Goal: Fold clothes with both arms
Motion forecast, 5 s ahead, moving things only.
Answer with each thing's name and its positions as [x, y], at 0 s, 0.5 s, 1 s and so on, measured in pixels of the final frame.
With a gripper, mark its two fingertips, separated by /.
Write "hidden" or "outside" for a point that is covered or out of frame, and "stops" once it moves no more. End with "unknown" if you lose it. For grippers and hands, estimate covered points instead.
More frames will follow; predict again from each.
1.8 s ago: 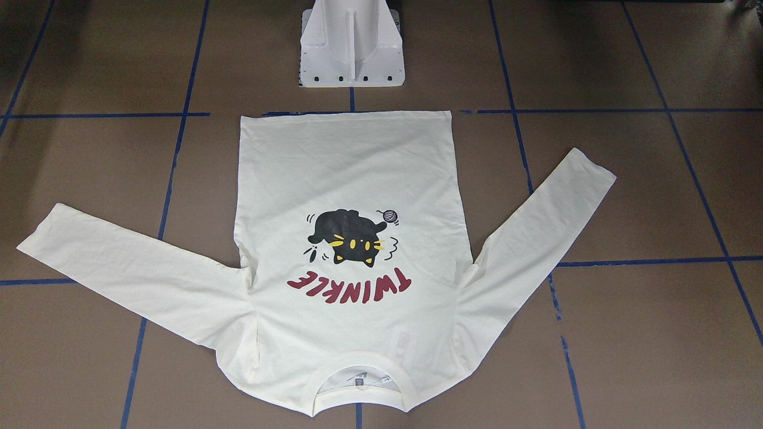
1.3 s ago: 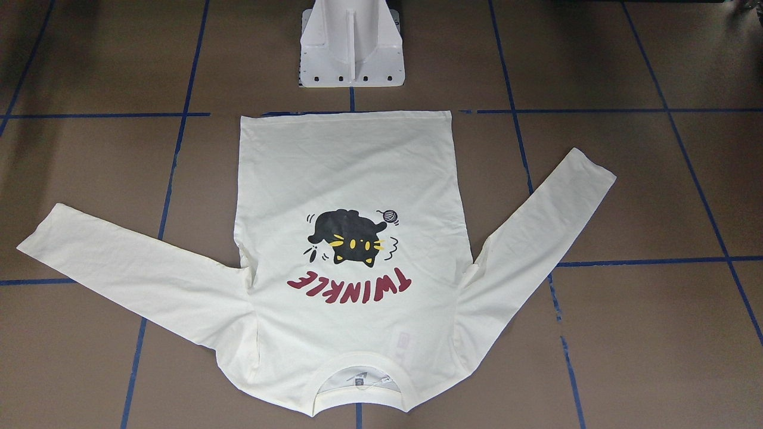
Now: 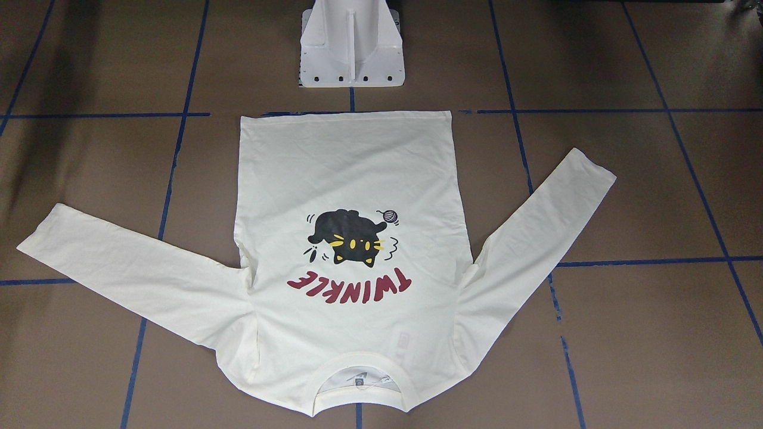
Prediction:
cream long-sleeved shirt with cat print: [341, 256] [341, 256] [341, 256] [341, 256] [341, 256] [341, 256] [341, 256] [345, 256] [349, 256] [361, 256] [370, 256]
robot's right gripper: outside [13, 235]/outside [34, 236]/[5, 242] [41, 250]/[15, 255] [39, 248]/[14, 254] [37, 248]/[17, 252] [34, 250]/[34, 250] [49, 237]/[49, 237] [106, 245]/[105, 245] [216, 229]/[215, 229] [360, 225]/[359, 225]

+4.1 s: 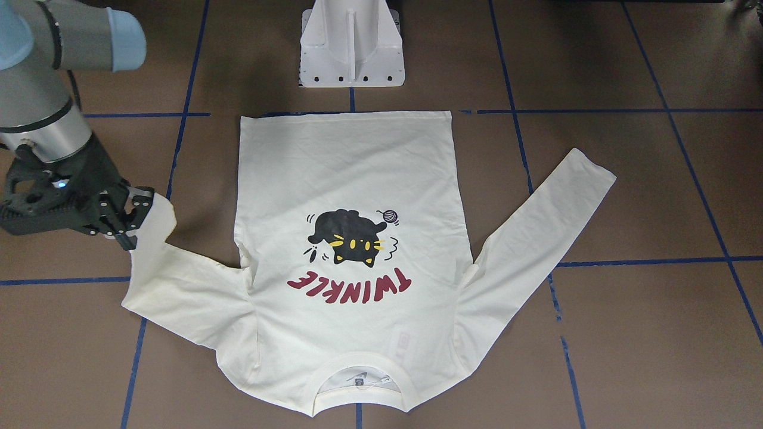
cream long-sleeved shirt with cat print: [351, 256] [364, 256] [371, 256] stops
robot's left gripper: outside outside outside outside outside outside outside outside/[748, 187] [681, 176]/[639, 154] [615, 161]/[577, 144] [584, 158]/[551, 144]
robot's right gripper: [131, 245]/[131, 245] [249, 222]/[249, 222] [383, 229]/[383, 229] [443, 244]/[443, 244] [468, 245]/[467, 245] [494, 238]/[475, 238] [525, 217]/[471, 218] [442, 229]/[379, 233] [246, 245]/[181, 261] [107, 221]/[42, 243] [47, 197]/outside

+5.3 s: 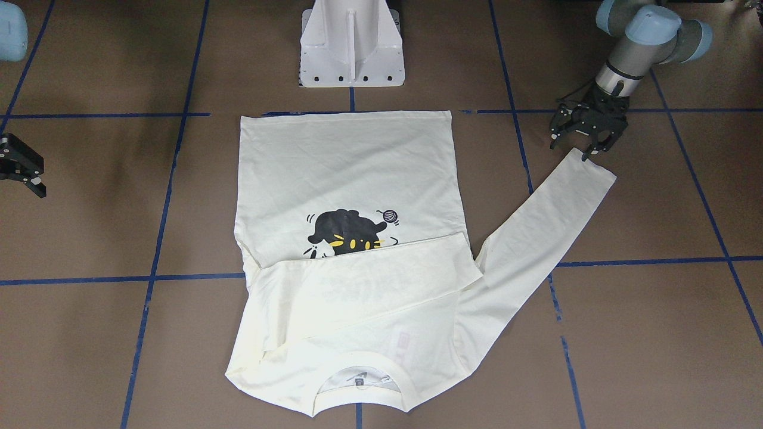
cream long-sleeved shirt with cat print: [373, 256] [373, 256] [372, 257] [372, 259] [371, 260] [366, 261] [363, 261] [359, 260] stops
robot's left gripper: [583, 160]/[552, 148] [585, 159]/[563, 151] [579, 157]/[572, 154] [586, 167]/[585, 166] [602, 218]/[601, 218] [555, 250]/[553, 250] [455, 272]/[453, 272] [333, 270]/[332, 270] [295, 265]/[287, 263] [298, 260]/[255, 246] [357, 254]/[307, 234]
robot's right gripper: [42, 194]/outside [42, 193]/outside [42, 194]/outside [38, 193]/outside [18, 187]/outside outside outside outside outside outside outside

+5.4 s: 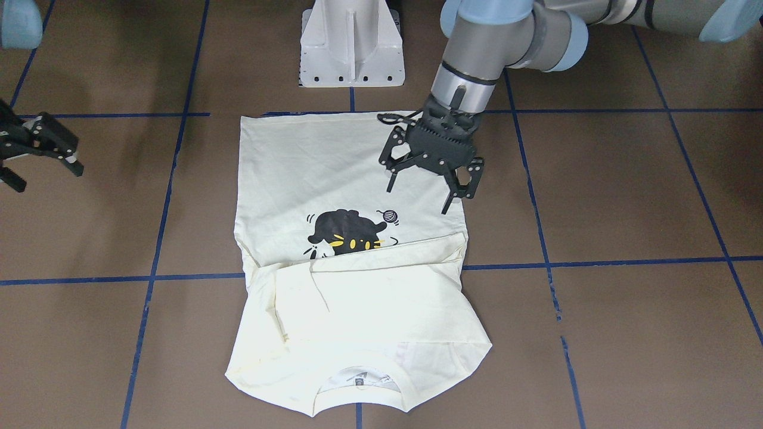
robot's left gripper: [441, 211]/[392, 191] [497, 153]/[452, 138] [480, 121]/[449, 115] [469, 115]/[448, 115] [463, 119]/[443, 119] [454, 118]/[437, 118] [450, 118]/[440, 119] [446, 118]/[445, 118] [442, 113]/[441, 113] stops
robot's right gripper: [81, 173]/[27, 188] [171, 129]/[125, 135] [217, 97]/[180, 96] [237, 88]/[204, 87] [238, 87]/[205, 86] [239, 86]/[205, 86] [240, 86]/[206, 85] [241, 87]/[207, 86] [242, 91]/[213, 88] [244, 106]/[220, 102] [256, 117]/[238, 114]

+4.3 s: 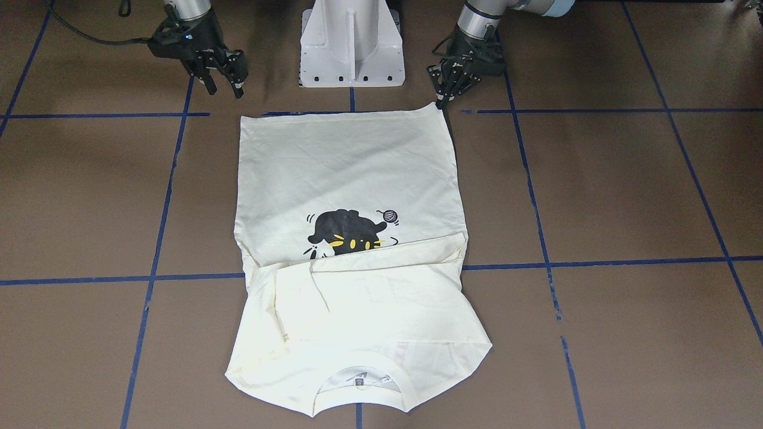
cream long-sleeved shirt with cat print: [354, 260] [354, 260] [354, 260] [354, 260] [354, 260] [354, 260] [354, 260] [352, 240] [351, 220] [352, 215] [353, 212]
robot's left gripper: [440, 109]/[439, 109] [439, 107]/[439, 107] [440, 109]/[439, 109] [440, 109]/[439, 109] [440, 109]/[440, 109] [440, 109]/[440, 109] [441, 109]/[441, 109] [438, 89]/[438, 89] [444, 16]/[444, 16] [453, 40]/[452, 40] [484, 115]/[483, 115]
robot's right gripper: [240, 99]/[216, 96] [254, 112]/[234, 110] [254, 121]/[236, 118] [251, 125]/[236, 123] [250, 127]/[235, 125] [249, 127]/[239, 125] [245, 126]/[244, 126] [244, 100]/[243, 100] [226, 29]/[226, 29] [225, 41]/[224, 41] [219, 126]/[218, 125]

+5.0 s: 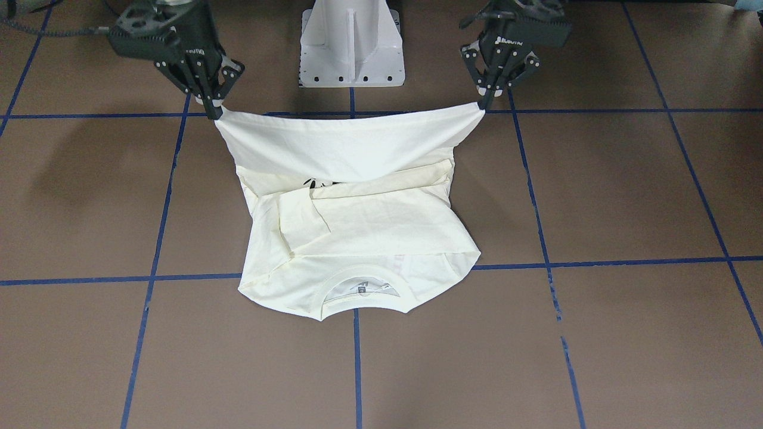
cream long-sleeved shirt with cat print: [353, 211] [356, 223] [359, 235] stops
robot's left gripper: [483, 111]/[482, 111] [495, 202]/[494, 202] [497, 260]/[497, 260] [498, 269]/[498, 269] [496, 269]/[495, 269] [498, 257]/[471, 255] [509, 203]/[470, 197] [479, 179]/[461, 176] [472, 173]/[454, 170] [467, 170]/[449, 167] [464, 168]/[447, 165]
robot's right gripper: [218, 119]/[217, 119] [236, 226]/[235, 226] [244, 278]/[244, 278] [235, 287]/[235, 287] [230, 290]/[227, 290] [242, 294]/[203, 290] [250, 288]/[199, 287] stops

